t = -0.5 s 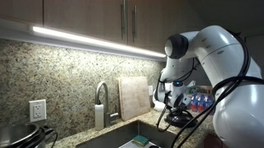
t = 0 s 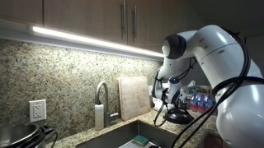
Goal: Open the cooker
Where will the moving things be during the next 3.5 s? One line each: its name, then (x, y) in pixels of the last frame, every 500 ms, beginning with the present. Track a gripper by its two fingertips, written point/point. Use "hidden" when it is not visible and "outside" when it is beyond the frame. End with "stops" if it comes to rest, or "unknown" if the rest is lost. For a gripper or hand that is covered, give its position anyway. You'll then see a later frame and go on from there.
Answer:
gripper: (175, 108)/(172, 99) (175, 119)/(170, 110) (188, 125)/(179, 117) (196, 114)/(183, 111) (191, 106)/(176, 106) (187, 109)/(172, 110) (185, 109)/(171, 111) (172, 108)/(160, 112)

